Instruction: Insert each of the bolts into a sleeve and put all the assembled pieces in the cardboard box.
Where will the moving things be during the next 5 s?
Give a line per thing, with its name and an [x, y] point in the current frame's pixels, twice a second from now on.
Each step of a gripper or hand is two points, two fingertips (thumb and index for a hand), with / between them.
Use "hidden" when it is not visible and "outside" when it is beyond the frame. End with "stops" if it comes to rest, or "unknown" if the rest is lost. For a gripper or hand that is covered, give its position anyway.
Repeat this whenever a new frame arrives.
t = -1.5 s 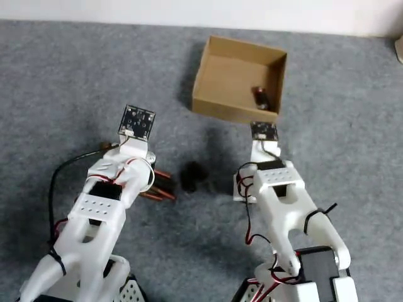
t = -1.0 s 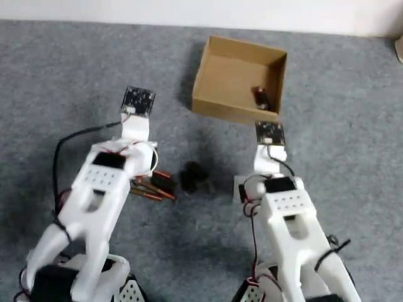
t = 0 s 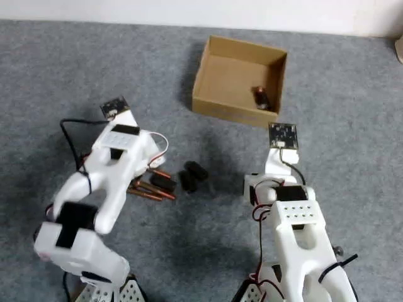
copper bolt: [150, 168] [152, 149] [154, 130] [157, 117] [165, 127] [195, 150] [202, 156] [202, 159] stops
black sleeve: hidden hidden hidden [253, 166] [223, 169] [216, 173] [215, 177] [214, 180] [211, 185] stops
black sleeve: [163, 183] [161, 186] [159, 188] [158, 190] hidden hidden hidden hidden hidden hidden hidden
copper bolt: [154, 189] [152, 192] [150, 195] [149, 197] [149, 197] hidden hidden hidden hidden hidden hidden
copper bolt: [139, 193] [138, 196] [136, 200] [135, 203] hidden hidden hidden hidden hidden hidden hidden
left gripper: [138, 171]/[145, 160] [141, 150]/[150, 143] [145, 128]/[155, 125] [148, 113]/[160, 113] [152, 124]/[169, 119] [182, 143]/[200, 142] [190, 148]/[209, 148] [190, 152]/[207, 150] stops
right gripper: [264, 182]/[276, 182] [260, 176]/[273, 177] [255, 170]/[270, 171] [246, 166]/[261, 166] [216, 169]/[230, 166] [208, 173]/[222, 168] [207, 179]/[221, 173] [207, 181]/[221, 175] [203, 185]/[217, 179] stops

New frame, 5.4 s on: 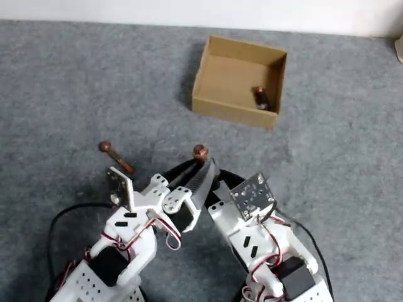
copper bolt: [207, 168] [210, 179] [216, 182] [225, 178] [242, 152] [257, 89] [253, 96] [251, 97] stops
black sleeve: [212, 177] [210, 179] [214, 178] [224, 174] [241, 151] [258, 86] hidden [250, 96] stops
left gripper: [198, 159]/[212, 159] [197, 161]/[224, 170] [182, 153]/[219, 163] [157, 141]/[193, 146] [139, 142]/[144, 142] [136, 146]/[144, 147] [138, 147]/[146, 147] [139, 147]/[147, 147] [139, 147]/[147, 147] [139, 147]/[147, 147] [94, 135]/[100, 135]
right gripper: [206, 177]/[220, 169] [204, 178]/[218, 170] [207, 176]/[221, 169] [215, 172]/[229, 167] [233, 149]/[247, 145] [251, 85]/[264, 83] [249, 88]/[262, 85] [249, 87]/[267, 84] [258, 68]/[282, 66] [270, 33]/[307, 33] [205, 157]/[234, 142]
human hand: outside outside outside outside outside [307, 298]/[331, 287] [285, 298]/[306, 279] outside outside outside outside

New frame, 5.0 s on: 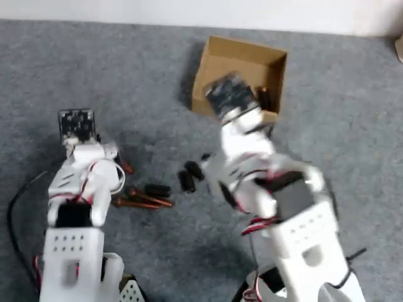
black sleeve: [196, 171] [196, 171] [196, 171] hidden hidden hidden hidden [214, 193] [219, 191] [225, 189] [231, 187]
black sleeve: [187, 181] [187, 181] [187, 181] [186, 180] [184, 178] [182, 177] [179, 176] [176, 176] stops
left gripper: [94, 135]/[100, 135] [93, 137]/[98, 137] [93, 136]/[98, 136] [93, 136]/[98, 136] [93, 136]/[98, 136] [93, 136]/[98, 136] [94, 135]/[99, 135] [95, 134]/[102, 133] [97, 140]/[107, 135] [99, 149]/[113, 139] [101, 157]/[118, 142]
right gripper: [205, 157]/[234, 142] [187, 172]/[229, 154] [186, 173]/[224, 154] [186, 176]/[213, 160] [187, 176]/[209, 161] [191, 176]/[205, 164] [198, 183]/[210, 173] [208, 195]/[220, 186] [214, 196]/[227, 187] [220, 194]/[233, 187] [225, 193]/[239, 186]

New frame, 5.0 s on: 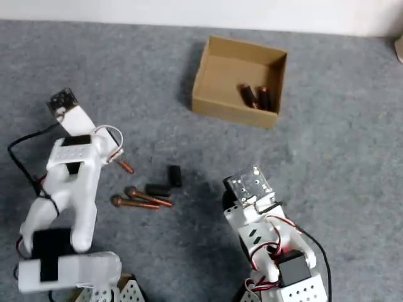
copper bolt: [117, 157] [116, 158] [119, 166] [134, 151] [146, 158] [172, 156] [183, 156] [194, 160] [182, 150] [180, 147] [185, 150]
black sleeve: [231, 187] [231, 187] [231, 187] [231, 187] [218, 187] [212, 181] [206, 185] [209, 184] [207, 174] [207, 172] [203, 174]
left gripper: [101, 157]/[118, 142] [107, 157]/[118, 148] [111, 157]/[122, 154] [128, 134]/[142, 133] [136, 144]/[152, 140] [160, 144]/[177, 140] [171, 145]/[187, 141] [183, 147]/[198, 144] [168, 138]/[182, 133] [165, 136]/[179, 129] [171, 138]/[186, 133]
right gripper: [225, 193]/[239, 186] [225, 193]/[239, 186] [225, 193]/[239, 186] [225, 192]/[239, 185] [212, 192]/[226, 184] [206, 185]/[220, 176] [200, 189]/[213, 180] [202, 188]/[216, 179] [200, 178]/[214, 169] [199, 176]/[213, 166] [195, 177]/[209, 168]

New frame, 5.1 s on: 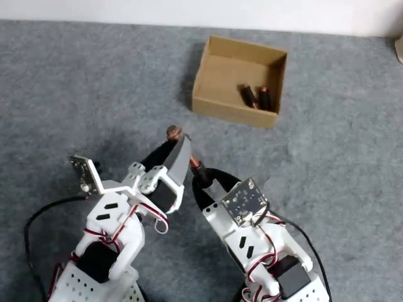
copper bolt: [186, 150] [198, 164] [209, 178] [215, 174] [223, 169] [239, 140] [261, 92] [266, 87] [267, 94] stops
black sleeve: [201, 174] [204, 174] [207, 174] [214, 171] [221, 167] [238, 137] [259, 88] [265, 83] [267, 90] stops
left gripper: [173, 139]/[187, 134] [183, 151]/[211, 155] [193, 164]/[235, 176] [169, 148]/[208, 148] [154, 140]/[179, 135] [131, 133]/[140, 131] [126, 133]/[132, 131] [126, 133]/[132, 131] [126, 133]/[132, 131] [126, 133]/[132, 131] [118, 133]/[125, 131]
right gripper: [194, 177]/[208, 168] [196, 176]/[211, 167] [199, 176]/[213, 167] [206, 172]/[220, 164] [213, 169]/[228, 161] [230, 140]/[244, 134] [254, 91]/[267, 87] [259, 85]/[273, 83] [261, 83]/[279, 80] [267, 63]/[290, 61] [240, 81]/[271, 73]
human hand: outside outside outside outside outside outside [317, 298]/[332, 278] [304, 292]/[317, 263] [314, 292]/[309, 260] outside outside

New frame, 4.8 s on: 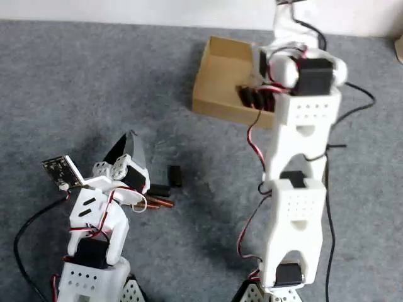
black sleeve: [175, 176] [175, 176] [175, 176] [175, 176] hidden hidden hidden [167, 171] [190, 171] [212, 171] [230, 171]
left gripper: [126, 132]/[133, 130] [106, 135]/[113, 132] [89, 135]/[95, 133] [79, 136]/[85, 133] [79, 136]/[85, 133] [79, 136]/[85, 133] [79, 136]/[85, 133] [79, 136]/[85, 133] [97, 158]/[105, 152] [115, 179]/[126, 171] [129, 197]/[142, 186]
right gripper: [259, 52]/[286, 48] [210, 125]/[248, 109] [186, 153]/[215, 143] [170, 171]/[194, 164] [168, 174]/[190, 169] [167, 177]/[187, 174] [169, 176]/[183, 174] [161, 171]/[176, 167] [183, 171]/[198, 167] [205, 172]/[220, 168] [222, 172]/[237, 169]

